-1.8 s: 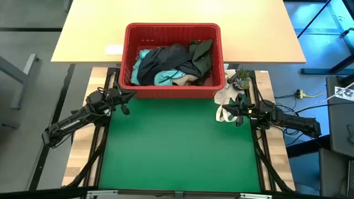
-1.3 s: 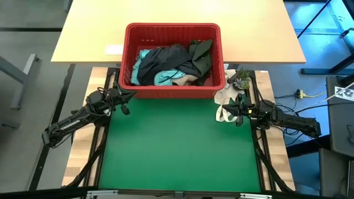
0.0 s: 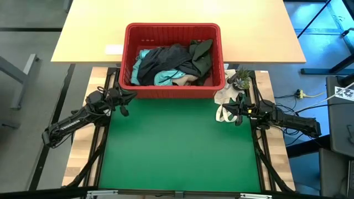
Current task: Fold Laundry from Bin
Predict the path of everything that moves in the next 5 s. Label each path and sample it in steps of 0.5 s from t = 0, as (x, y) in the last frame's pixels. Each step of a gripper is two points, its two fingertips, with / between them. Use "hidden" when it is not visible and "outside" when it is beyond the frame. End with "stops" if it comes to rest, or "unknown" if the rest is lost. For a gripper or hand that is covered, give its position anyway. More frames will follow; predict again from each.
robot's left gripper: (138, 94)/(138, 94) (131, 86)/(132, 91) (132, 79)/(133, 85) (153, 63)/(157, 67) (164, 56)/(168, 60) (164, 59)/(169, 63) (166, 62)/(167, 63) (174, 58)/(175, 58) (181, 54)/(181, 54) (181, 47)/(181, 47) (179, 42)/(179, 42)
robot's right gripper: (222, 107)/(222, 107) (222, 106)/(222, 106) (222, 106)/(222, 106) (222, 107)/(222, 104) (222, 108)/(222, 104) (222, 108)/(222, 105) (222, 108)/(222, 105) (222, 107)/(222, 104) (226, 101)/(227, 97) (232, 95)/(233, 92) (232, 95)/(234, 91)

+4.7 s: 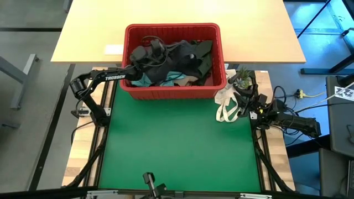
dark grey shorts: (171, 60) (171, 59) (170, 56) (169, 55) (169, 55) (169, 55) (169, 56) (169, 56) (170, 55) (169, 65) (172, 79)
robot's left gripper: (181, 45)/(181, 45) (178, 40)/(178, 40) (169, 33)/(169, 33) (163, 28)/(163, 28) (164, 29)/(164, 29) (165, 31)/(165, 31) (166, 32)/(166, 32) (164, 32)/(164, 32) (146, 29)/(146, 29) (129, 32)/(129, 32) (124, 39)/(124, 39)
robot's right gripper: (233, 94)/(234, 90) (232, 95)/(234, 90) (233, 93)/(236, 85) (222, 88)/(226, 80) (198, 82)/(204, 76) (183, 81)/(189, 77) (180, 75)/(185, 71) (183, 71)/(183, 71) (201, 58)/(201, 58) (209, 56)/(209, 56) (215, 62)/(215, 62)

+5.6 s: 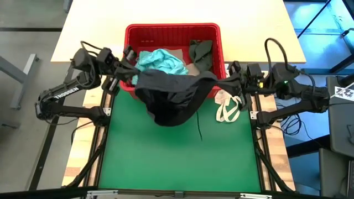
dark grey shorts: (175, 96) (181, 107) (195, 126) (212, 133) (204, 127) (203, 128) (201, 131) stops
robot's left gripper: (140, 73)/(140, 73) (159, 95)/(159, 95) (177, 117)/(177, 117) (191, 127)/(191, 127) (192, 120)/(192, 126) (189, 122)/(188, 131) (177, 120)/(177, 127) (176, 119)/(176, 124) (175, 112)/(176, 117) (175, 113)/(176, 117) (174, 117)/(175, 121)
robot's right gripper: (215, 87)/(215, 87) (213, 102)/(213, 102) (222, 115)/(222, 115) (233, 108)/(233, 108) (224, 106)/(224, 106) (223, 114)/(223, 114) (227, 122)/(227, 122) (230, 127)/(230, 127) (233, 125)/(233, 125) stops

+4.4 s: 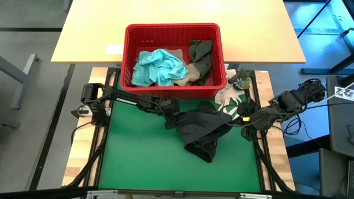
dark grey shorts: (202, 131) (202, 131) (202, 131) (200, 130) (197, 130) (195, 132) stops
robot's left gripper: (175, 112)/(176, 117) (174, 116)/(175, 120) (175, 119)/(175, 121) (165, 123)/(165, 123) (146, 135)/(146, 135) (146, 138)/(146, 138) (147, 138)/(147, 138) (150, 138)/(150, 138) (149, 140)/(149, 140) stops
robot's right gripper: (233, 125)/(233, 125) (233, 125)/(233, 125) (234, 124)/(234, 124) (240, 119)/(240, 119) (242, 121)/(242, 121) (240, 126)/(242, 122) (234, 138)/(236, 131) (206, 155)/(207, 147) (192, 168)/(192, 161) (187, 167)/(190, 161) (182, 159)/(185, 153)

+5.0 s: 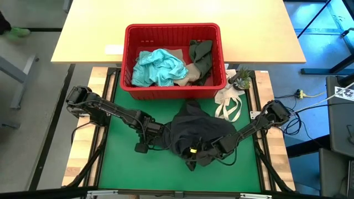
dark grey shorts: (194, 132) (194, 133) (194, 133) (194, 133) (193, 138) (192, 143) (190, 148) (187, 150) stops
robot's left gripper: (150, 141)/(149, 141) (150, 141)/(150, 141) (150, 141)/(150, 141) (146, 136)/(146, 136) (133, 140)/(133, 140) (139, 148)/(139, 148) (141, 148)/(141, 149) (139, 153)/(139, 153) (139, 150)/(139, 156) (149, 142)/(148, 150) (160, 128)/(159, 135)
robot's right gripper: (182, 159)/(185, 153) (181, 159)/(184, 153) (181, 155)/(183, 151) (187, 158)/(187, 158) (204, 172)/(204, 172) (212, 180)/(212, 180) (217, 176)/(218, 176) (218, 179)/(218, 179) (217, 180)/(218, 179) (217, 182)/(220, 177) (219, 159)/(222, 153)

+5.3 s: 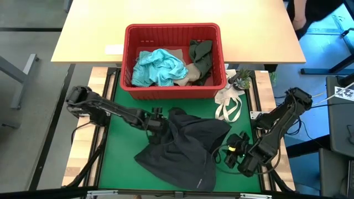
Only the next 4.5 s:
robot's left gripper: (164, 122)/(164, 128) (169, 113)/(168, 120) (175, 113)/(174, 119) (177, 112)/(177, 113) (176, 103)/(176, 103) (179, 108)/(179, 111) (178, 111)/(178, 119) (168, 130)/(167, 136) (167, 135)/(167, 140) (168, 133)/(168, 139)
robot's right gripper: (224, 151)/(227, 146) (225, 142)/(229, 137) (225, 136)/(229, 131) (223, 137)/(227, 133) (227, 137)/(231, 133) (227, 137)/(232, 133) (226, 138)/(231, 133) (223, 143)/(227, 138) (214, 154)/(218, 148) (213, 156)/(217, 150)

